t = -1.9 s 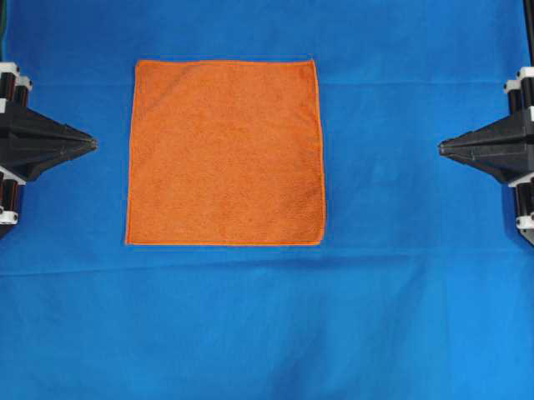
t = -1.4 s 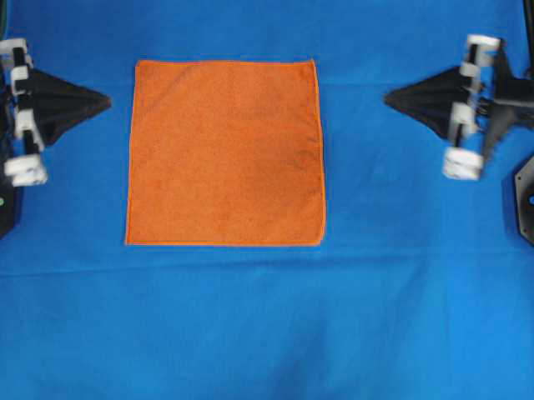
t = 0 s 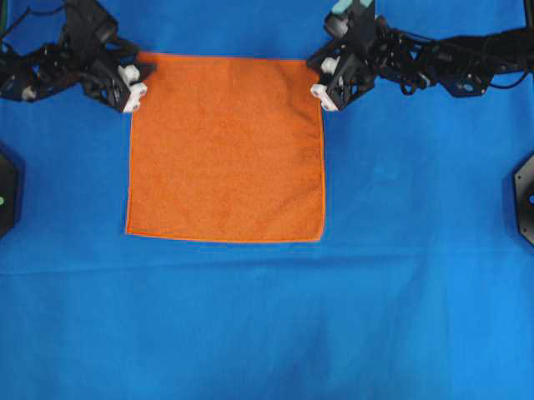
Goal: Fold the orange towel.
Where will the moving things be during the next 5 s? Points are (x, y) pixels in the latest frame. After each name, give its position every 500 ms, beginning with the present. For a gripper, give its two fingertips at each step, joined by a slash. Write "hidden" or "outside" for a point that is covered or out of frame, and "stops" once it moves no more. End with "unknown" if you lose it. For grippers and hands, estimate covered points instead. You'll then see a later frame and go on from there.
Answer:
orange towel: (226, 148) (226, 150) (226, 149) (227, 157) (226, 180) (225, 192) stops
robot's left gripper: (141, 54)/(156, 70) (153, 67)/(155, 70) (155, 64)/(157, 67) (155, 81)/(156, 84) (138, 164)/(139, 168) (139, 201)/(139, 205) (147, 190)/(144, 225) (142, 178)/(138, 221) (136, 155)/(137, 196) (140, 137)/(148, 172) (142, 151)/(143, 156)
robot's right gripper: (305, 69)/(316, 54) (306, 67)/(314, 56) (306, 61)/(314, 50) (304, 87)/(311, 75) (313, 172)/(317, 157) (316, 207)/(319, 192) (311, 221)/(316, 196) (307, 222)/(314, 175) (311, 181)/(323, 137) (312, 168)/(328, 130) (307, 161)/(312, 147)

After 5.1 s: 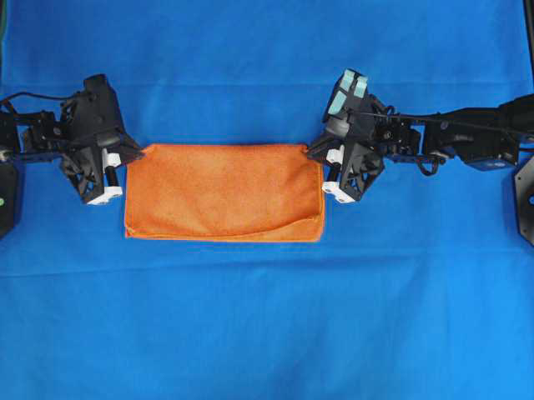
orange towel: (224, 192) (224, 191) (225, 170) (228, 148) (255, 129) (281, 123) (305, 129) (358, 135) (336, 147) (312, 151) (308, 153)
robot's left gripper: (141, 152)/(142, 156) (142, 149)/(143, 154) (137, 129)/(138, 133) (137, 134)/(137, 139) (197, 184)/(196, 189) (288, 213)/(287, 219) (320, 215)/(319, 221) (392, 229)/(391, 235) (330, 237)/(329, 243) (280, 239)/(280, 244) (279, 235)/(277, 254)
robot's right gripper: (307, 162)/(312, 148) (307, 161)/(312, 148) (316, 140)/(322, 124) (315, 129)/(321, 113) (312, 54)/(320, 40) (275, 17)/(284, 2) (294, 20)/(303, 6) (357, 30)/(367, 16) (325, 46)/(334, 32) (286, 52)/(294, 38) (284, 62)/(292, 46)

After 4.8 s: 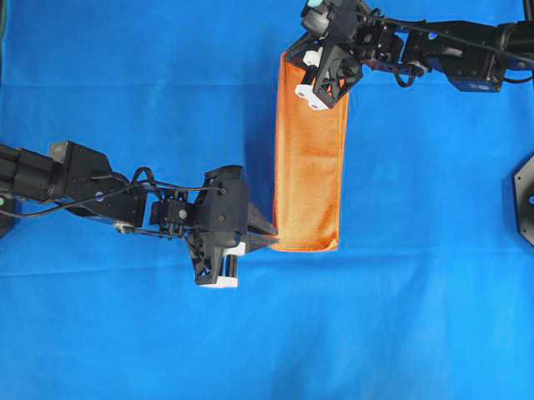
orange towel: (310, 152) (303, 155) (297, 156) (295, 157) (295, 157) (295, 157) (295, 156) (295, 155) (294, 151) (292, 143) (290, 130)
robot's left gripper: (279, 238)/(278, 246) (279, 231)/(276, 259) (242, 219)/(238, 249) (197, 169)/(196, 200) (161, 141)/(161, 173) (174, 124)/(177, 157) (227, 52)/(247, 100) (252, 44)/(274, 84) (265, 60)/(268, 64) (259, 61)/(261, 64) (256, 46)/(257, 49)
robot's right gripper: (284, 59)/(292, 45) (281, 74)/(299, 37) (301, 65)/(320, 26) (369, 112)/(384, 68) (388, 153)/(396, 107) (381, 139)/(392, 91) (352, 85)/(376, 44) (330, 90)/(353, 55) (336, 79)/(344, 67) (328, 68)/(335, 56) (327, 53)/(335, 41)

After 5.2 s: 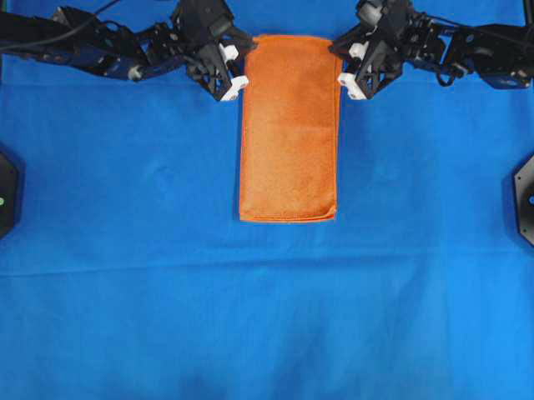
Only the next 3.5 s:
orange towel: (290, 128) (293, 130) (291, 163) (290, 172) stops
robot's left gripper: (258, 41)/(259, 44) (263, 53)/(265, 56) (249, 146)/(250, 150) (247, 186)/(247, 190) (249, 183)/(250, 195) (240, 194)/(238, 226) (209, 206)/(204, 241) (125, 178)/(116, 219)
robot's right gripper: (328, 52)/(336, 40) (338, 64)/(346, 51) (332, 145)/(336, 129) (327, 186)/(330, 171) (325, 193)/(329, 178) (329, 227)/(333, 186) (355, 241)/(354, 195) (429, 200)/(426, 145)

